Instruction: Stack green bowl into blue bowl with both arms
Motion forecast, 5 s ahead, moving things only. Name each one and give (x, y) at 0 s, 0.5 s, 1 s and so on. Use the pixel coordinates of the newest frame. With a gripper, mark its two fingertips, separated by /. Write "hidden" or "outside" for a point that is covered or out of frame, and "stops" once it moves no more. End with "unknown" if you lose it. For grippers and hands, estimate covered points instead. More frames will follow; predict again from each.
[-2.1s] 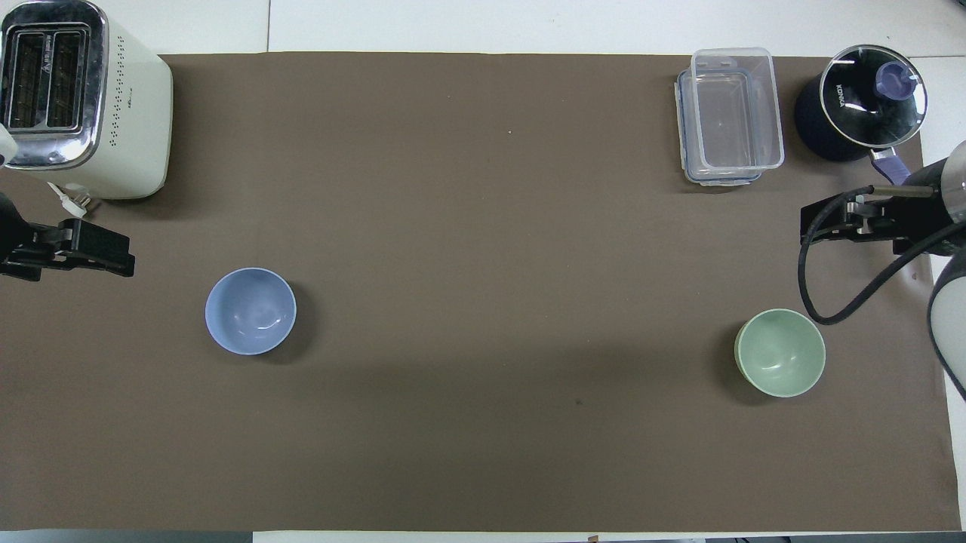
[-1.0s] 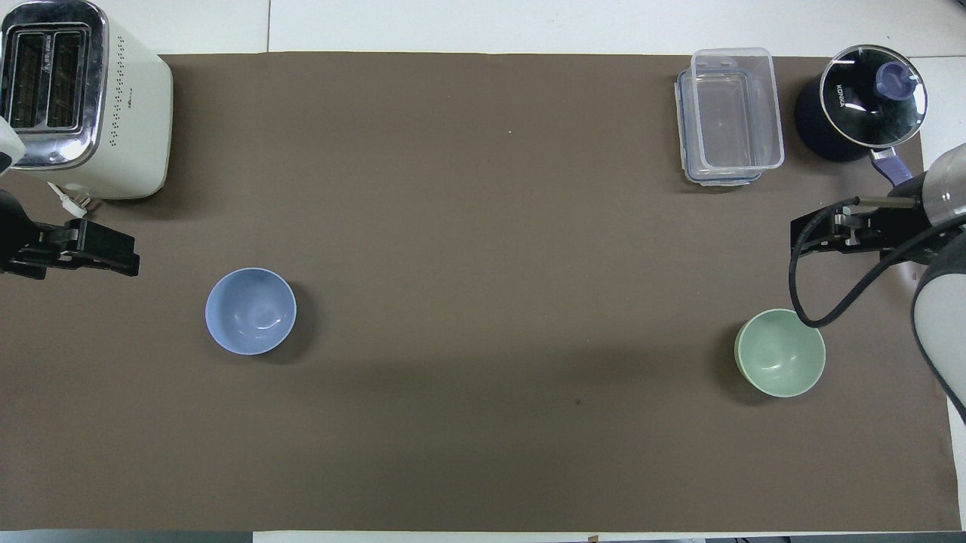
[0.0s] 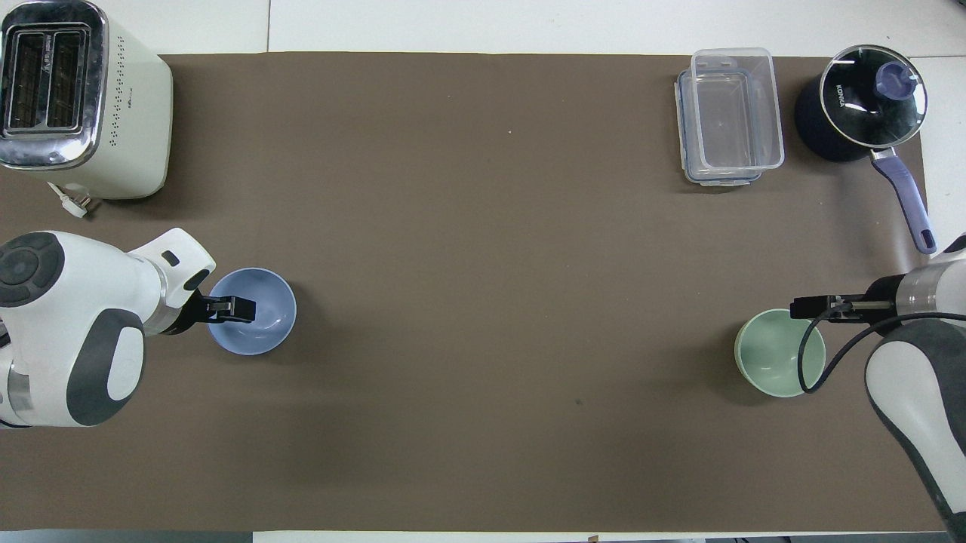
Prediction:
blue bowl: (251, 311) (251, 311) (251, 311) (258, 309) (301, 286) (455, 300) (493, 323) stops
green bowl: (780, 353) (780, 353) (780, 353) (791, 349) (788, 351) (758, 329) (660, 328) (558, 322) (507, 320) (498, 319) (493, 321)
robot's left gripper: (244, 313)/(187, 315) (248, 313)/(194, 314) (248, 312)/(202, 312) (222, 309)/(216, 309) (248, 269)/(246, 269) (422, 307)/(419, 307) (452, 320)/(449, 320) (452, 304)/(408, 308) (271, 249)/(206, 259) (121, 255)/(40, 259) (109, 237)/(25, 240)
robot's right gripper: (855, 312)/(795, 310) (835, 324)/(780, 320) (832, 336)/(781, 334) (835, 342)/(819, 344) (829, 346)/(826, 347) (799, 320)/(796, 321) (702, 329)/(699, 329) (602, 324)/(599, 324) (550, 323)/(547, 323) (542, 318)/(539, 318) (537, 319)/(534, 319)

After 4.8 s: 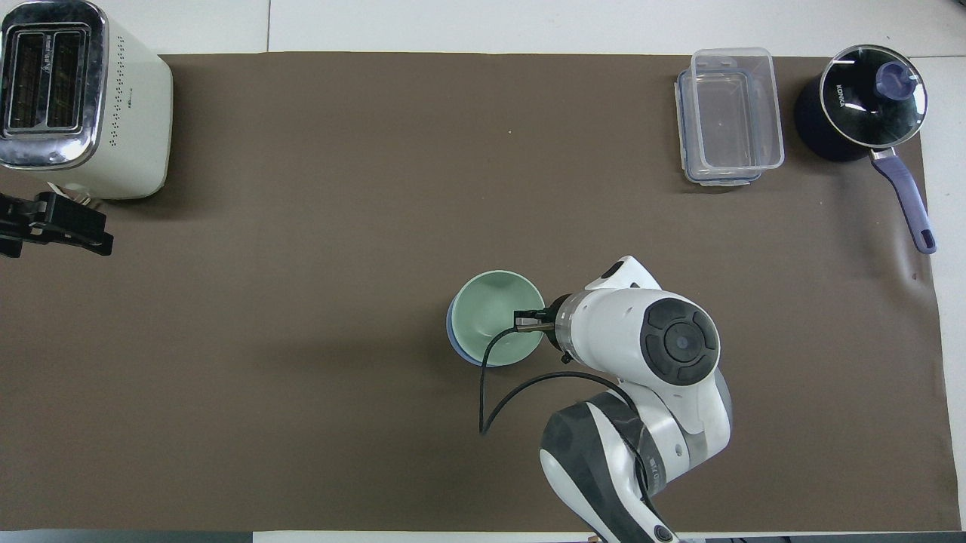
robot's left gripper: (100, 244)/(15, 247) (120, 243)/(38, 246) (84, 245)/outside (74, 243)/outside (89, 248)/(4, 250) (88, 250)/(2, 252) stops
robot's right gripper: (542, 317)/(539, 317) (531, 322)/(528, 323) (532, 322)/(529, 322) (545, 320)/(521, 320) (625, 310)/(567, 304) (746, 283)/(683, 275) (827, 238)/(753, 229) (857, 211)/(777, 200) (884, 227)/(800, 221) (885, 229)/(801, 223) (892, 227)/(807, 221)

